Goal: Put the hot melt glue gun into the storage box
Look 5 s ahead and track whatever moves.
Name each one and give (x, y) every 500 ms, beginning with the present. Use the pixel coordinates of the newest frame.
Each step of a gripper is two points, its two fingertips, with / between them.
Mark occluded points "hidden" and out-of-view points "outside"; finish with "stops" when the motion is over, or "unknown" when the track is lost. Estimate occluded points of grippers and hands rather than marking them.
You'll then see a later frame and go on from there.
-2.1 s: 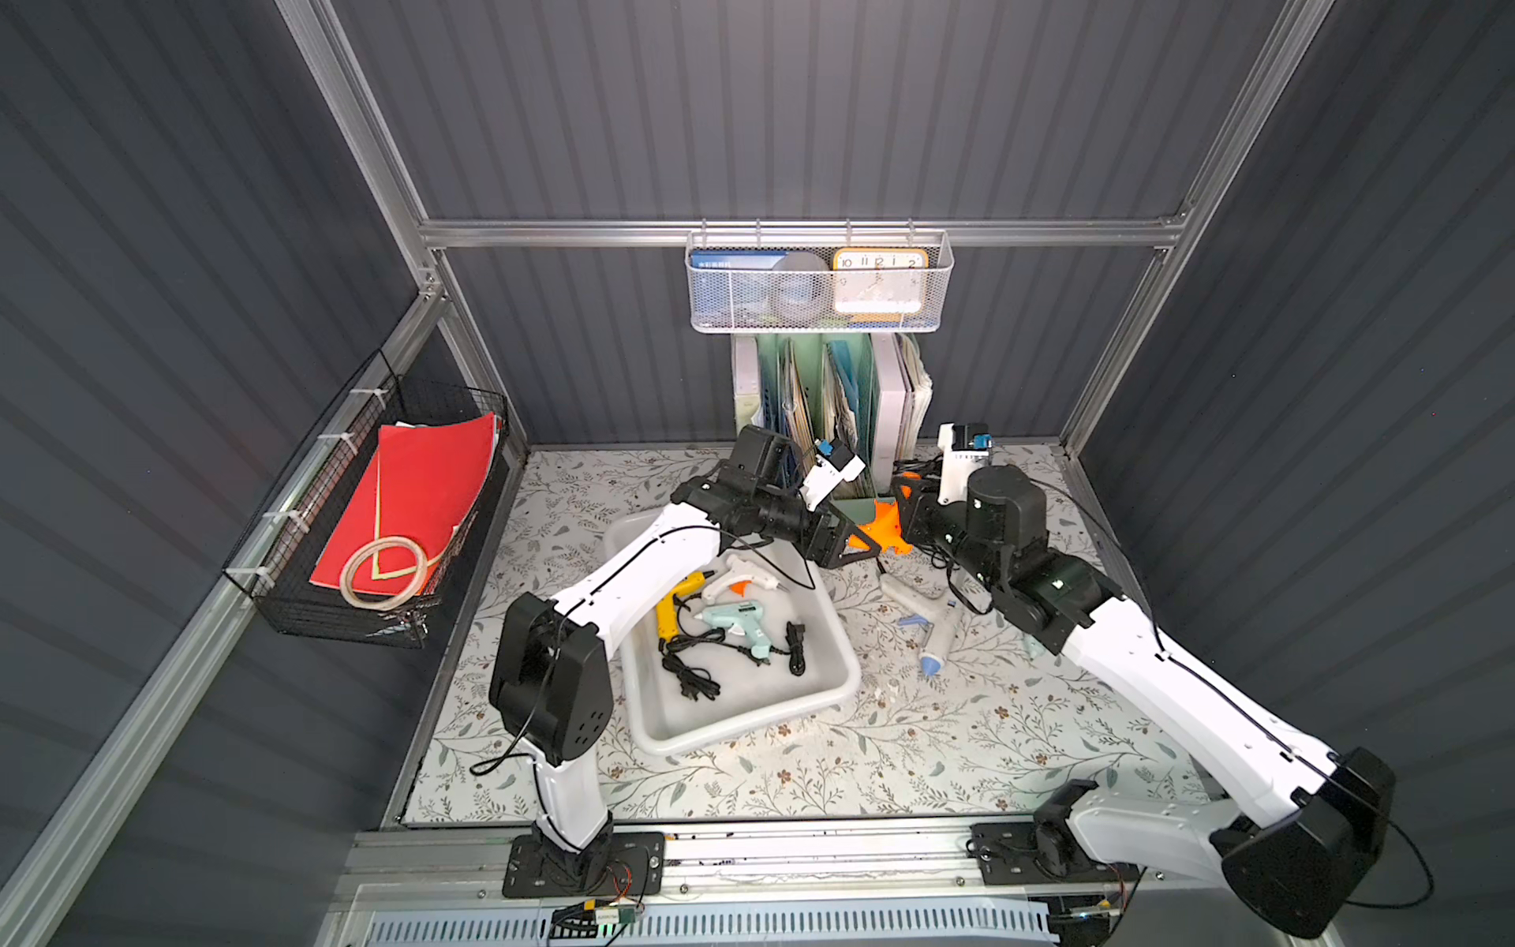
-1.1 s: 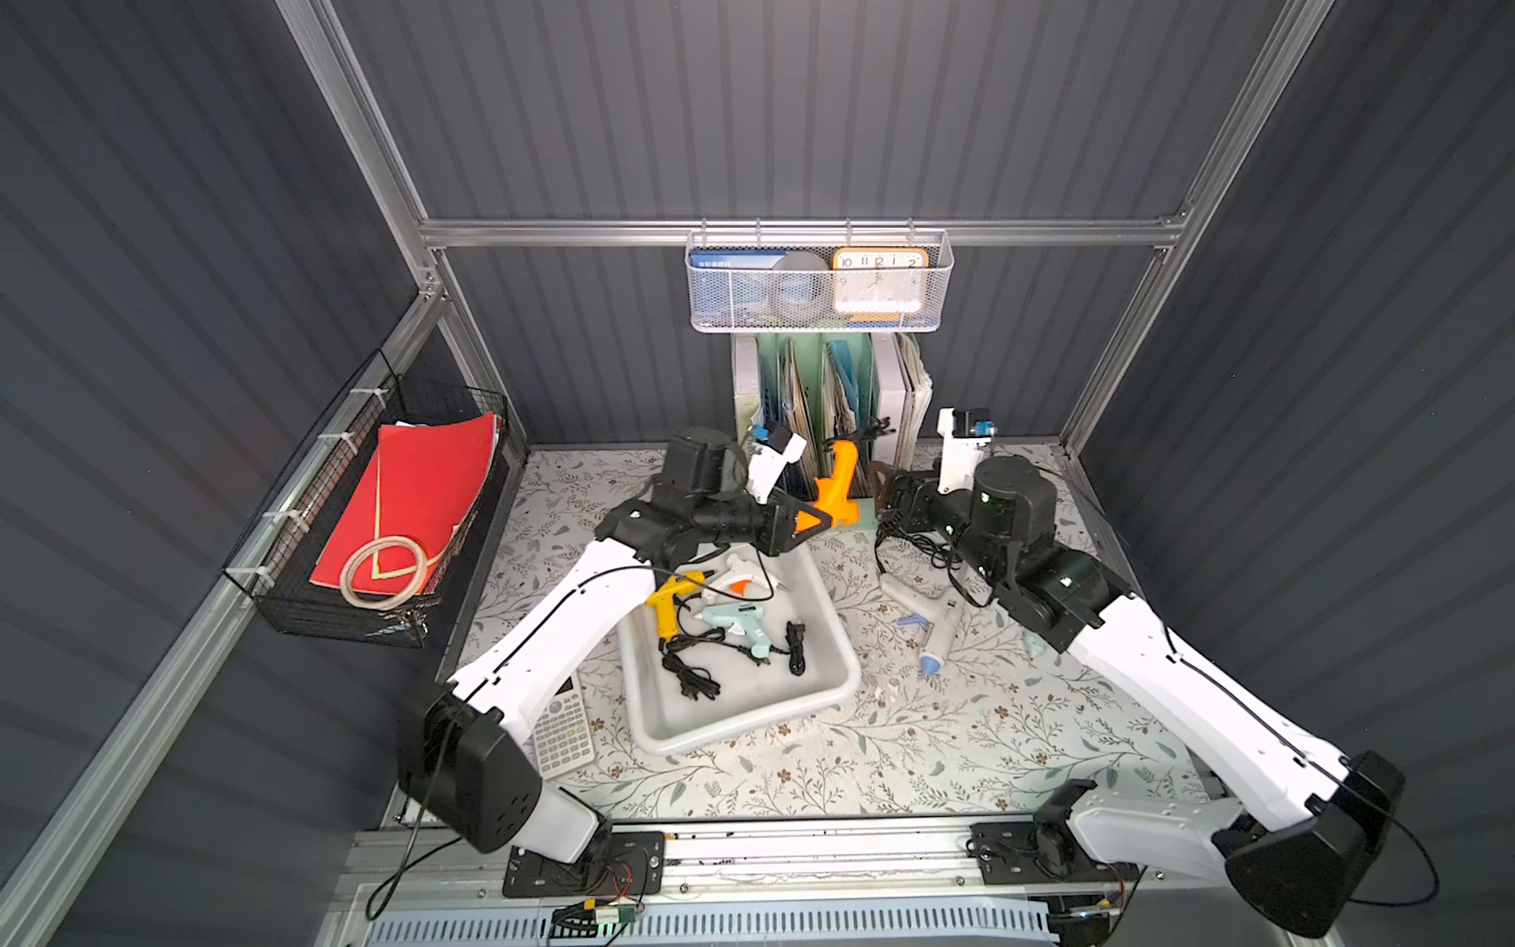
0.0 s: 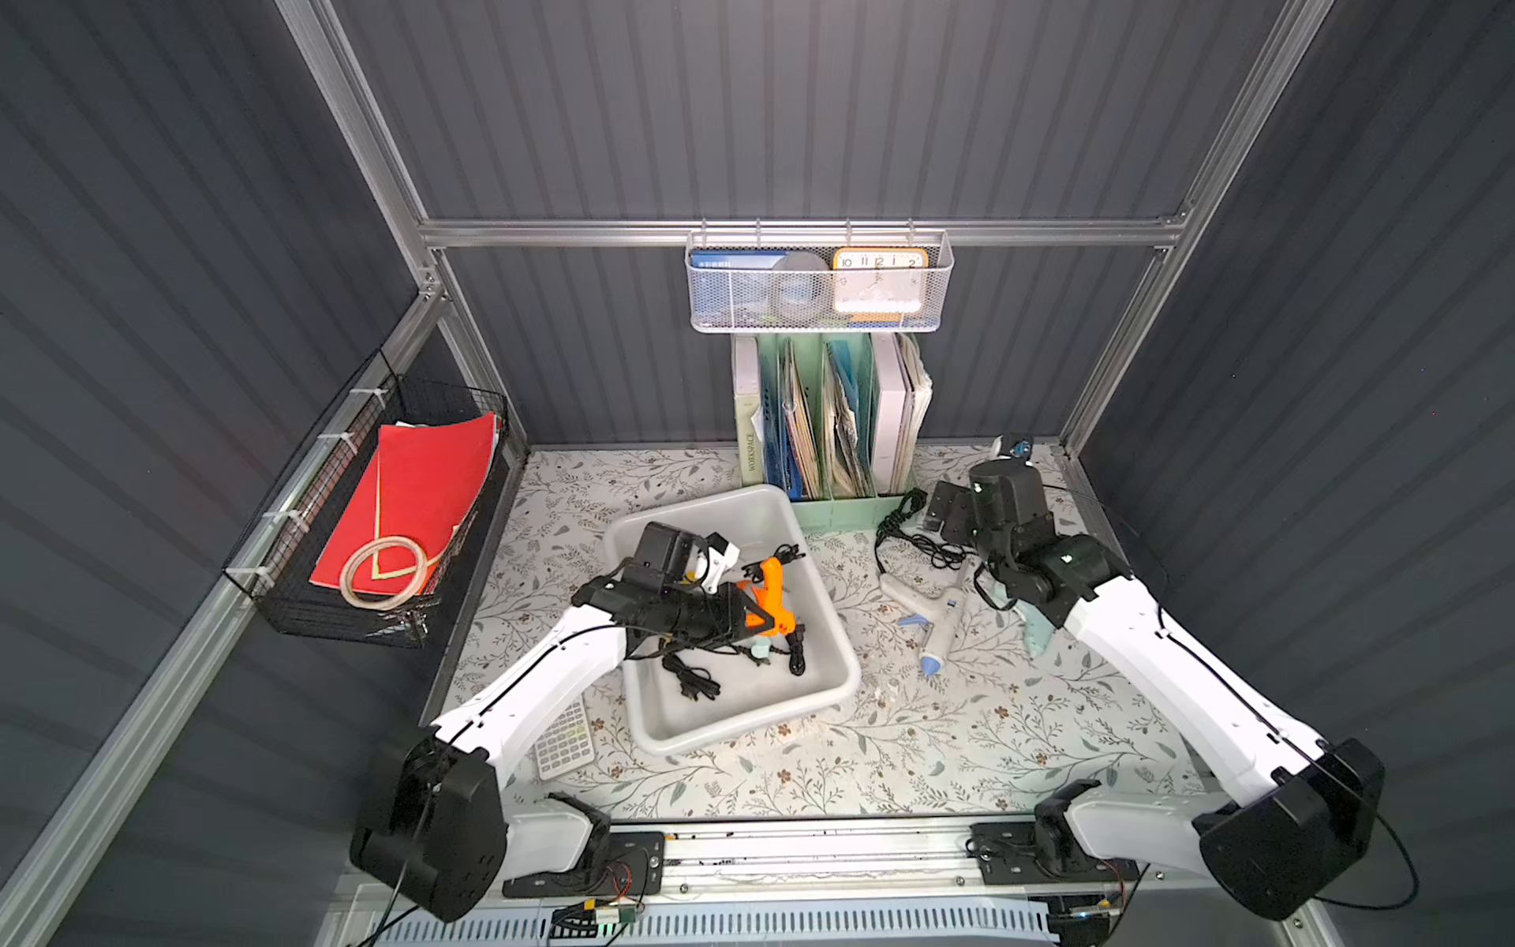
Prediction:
orange glue gun: (767, 601) (774, 646) (771, 656) stops
robot's left gripper: (761, 626)/(770, 623) (763, 666)/(772, 661) (749, 681)/(779, 667) (721, 653)/(773, 639) (663, 576)/(725, 566) (602, 540)/(666, 516) (631, 506)/(687, 479) (643, 499)/(697, 473) stops
robot's right gripper: (937, 493)/(1001, 506) (963, 526)/(1026, 544) (967, 581)/(1026, 602) (948, 607)/(1005, 629) (951, 608)/(1008, 631) (953, 605)/(1009, 630) (939, 603)/(990, 629) (932, 584)/(979, 610) (923, 592)/(974, 616) (917, 636)/(963, 653) (921, 642)/(957, 653)

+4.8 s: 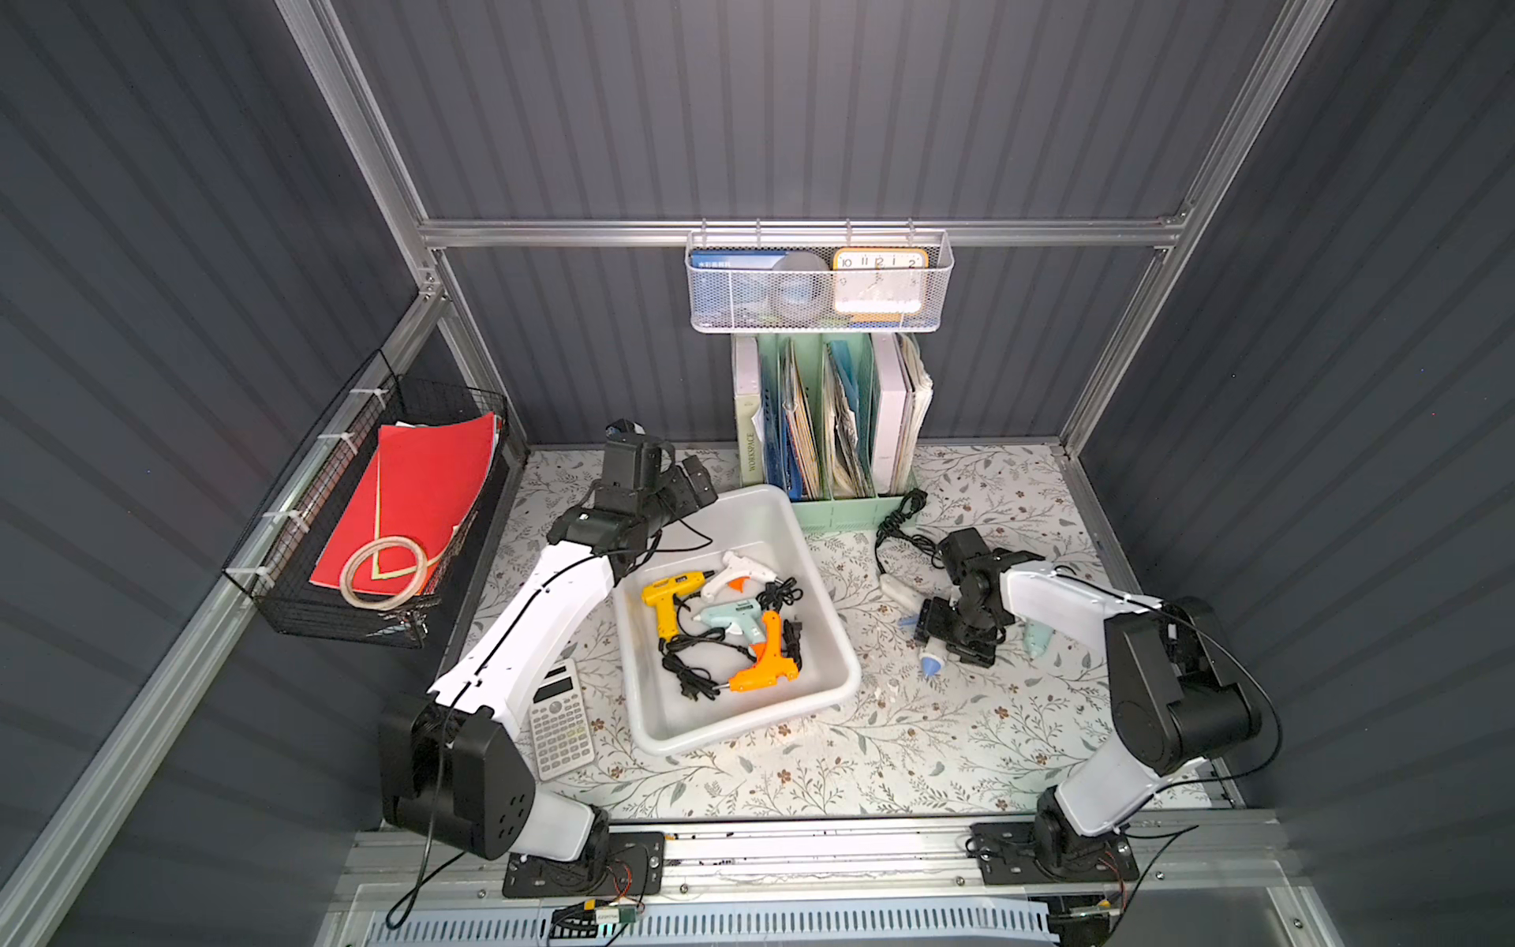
white glue gun with blue tip: (928, 623) (921, 620) (926, 602) (931, 578) (931, 548) (926, 538) (924, 534) (920, 531) (917, 523) (845, 517) (772, 508)
robot's left gripper: (652, 498)/(704, 473) (655, 483)/(707, 458) (663, 471)/(715, 449) (701, 451)/(748, 435) (841, 472)/(879, 486) (858, 495)/(886, 526) (875, 516)/(898, 550) (882, 534)/(893, 551) (881, 529)/(893, 545) (848, 452)/(865, 466) (803, 418)/(826, 426)
robot's right gripper: (918, 643)/(960, 657) (921, 642)/(946, 647) (921, 622)/(947, 624) (936, 604)/(962, 604) (939, 567)/(965, 561) (935, 564)/(962, 554) (932, 559)/(959, 547) (932, 555)/(957, 543) (929, 552)/(955, 539) (922, 525)/(985, 499) (937, 500)/(1005, 482)

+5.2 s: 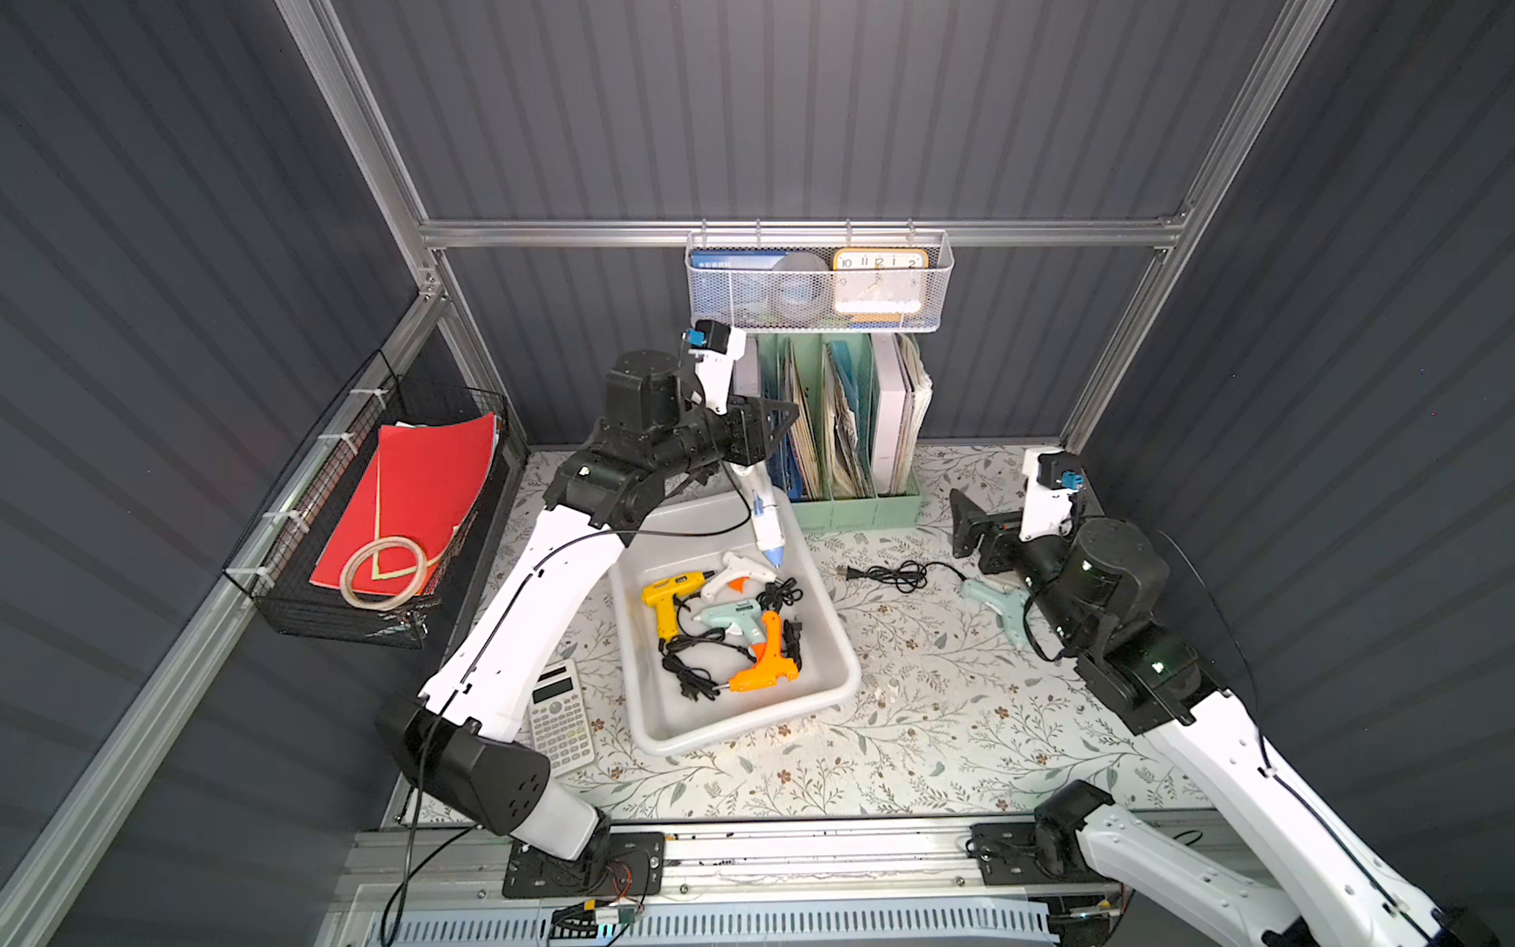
white glue gun with blue tip: (755, 502) (731, 546) (724, 575) (735, 564) (741, 549) (754, 546) (757, 542) (757, 542) (764, 548) (762, 563) (754, 578)
robot's left gripper: (771, 406)/(797, 411) (715, 443)/(745, 438) (717, 486)/(745, 479) (732, 498)/(758, 490) (743, 478)/(768, 470) (751, 464)/(775, 454) (754, 458)/(777, 449) (733, 467)/(777, 449) (671, 484)/(730, 463) (654, 479)/(712, 478) (675, 499)/(705, 507)
robot's right gripper: (953, 492)/(1024, 480) (971, 485)/(1043, 491) (975, 488)/(1047, 497) (948, 495)/(1016, 496) (791, 559)/(829, 521) (736, 526)/(774, 490) (714, 503)/(742, 477) (722, 496)/(734, 484) (741, 492)/(754, 482) (721, 521)/(732, 512) (716, 529)/(723, 519)

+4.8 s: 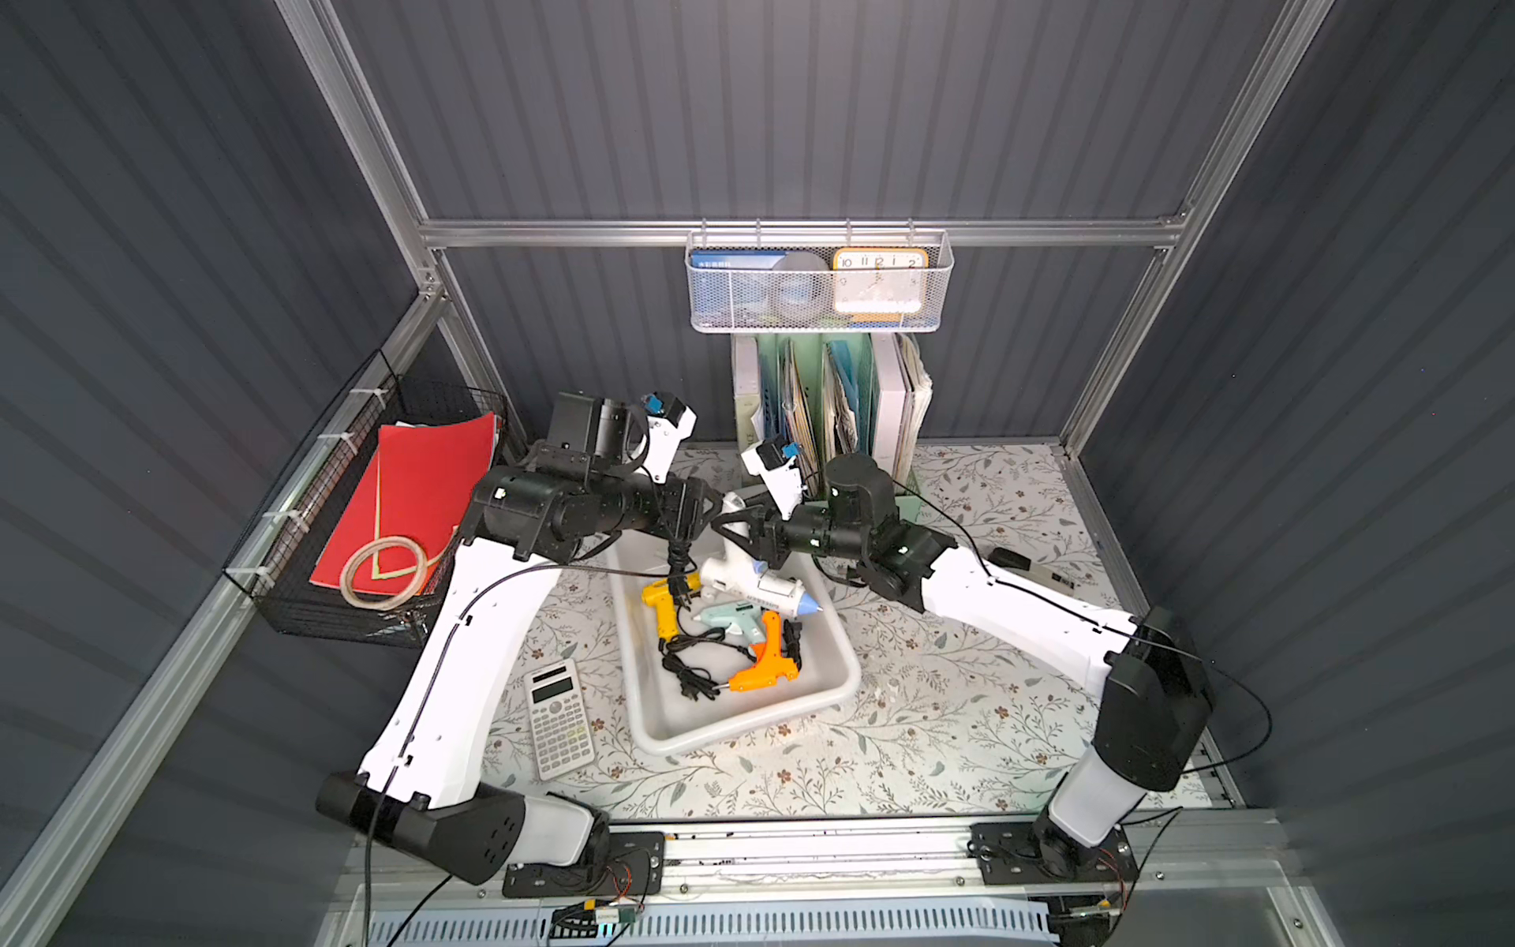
white glue gun with blue tip: (755, 575) (753, 582) (750, 585) (741, 604) (739, 614) (724, 605) stops
robot's left gripper: (681, 494)/(718, 504) (686, 509)/(707, 514) (703, 515)/(705, 515) (689, 549)/(690, 549) (688, 570)/(689, 570) (668, 568)/(669, 568) (650, 559)/(673, 554) (632, 527)/(686, 511) (618, 485)/(674, 464) (599, 466)/(654, 441) (592, 463)/(648, 436)
robot's right gripper: (714, 524)/(722, 514) (714, 535)/(720, 525) (711, 534)/(718, 526) (693, 562)/(700, 555) (694, 584)/(709, 573) (708, 572)/(740, 553) (812, 538)/(861, 530) (1011, 584)/(1067, 613) (1018, 628)/(1057, 657) (996, 626)/(1032, 645) (990, 621)/(1018, 630)

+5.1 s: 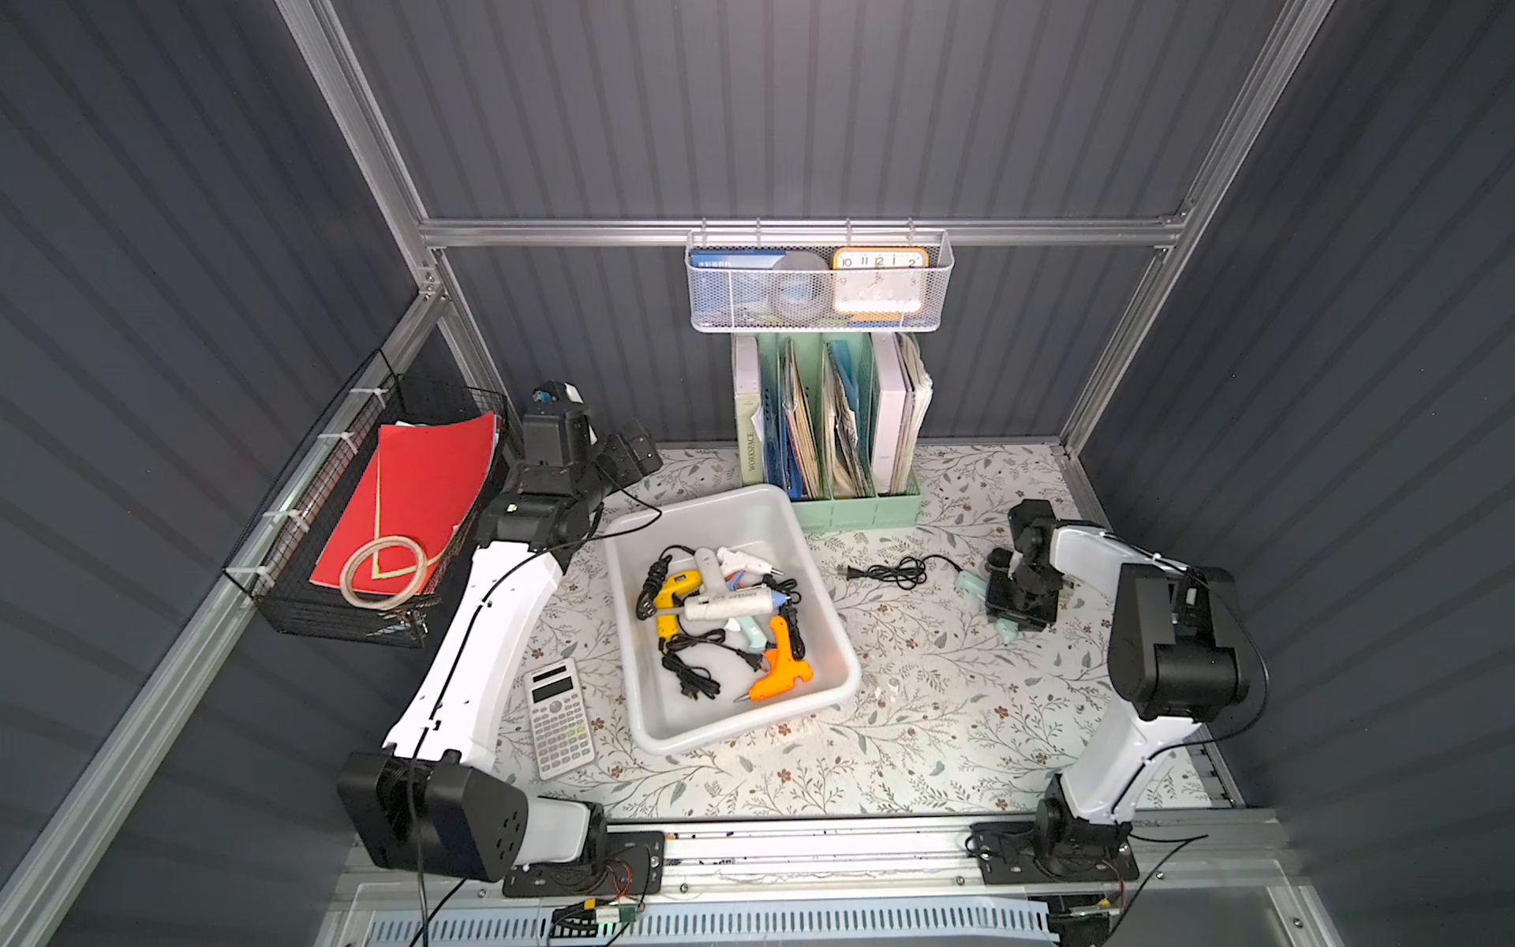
mint green glue gun: (994, 601) (966, 597) (949, 515) (842, 508) (771, 561) (755, 601) (760, 632) (776, 642) stops
robot's left gripper: (592, 462)/(648, 435) (583, 462)/(640, 434) (565, 484)/(621, 451) (539, 492)/(592, 450) (534, 493)/(586, 450) (534, 497)/(586, 453) (530, 504)/(583, 459) (533, 509)/(585, 466) (522, 528)/(574, 483) (502, 562)/(550, 512) (508, 605)/(556, 563)
robot's right gripper: (990, 621)/(1013, 627) (967, 614)/(990, 615) (958, 539)/(982, 539) (847, 536)/(870, 528) (786, 587)/(804, 571) (782, 619)/(799, 602) (782, 639)/(798, 622) (774, 637)/(812, 599) (894, 546)/(956, 535) (1043, 576)/(1107, 608) (1043, 589)/(1101, 619)

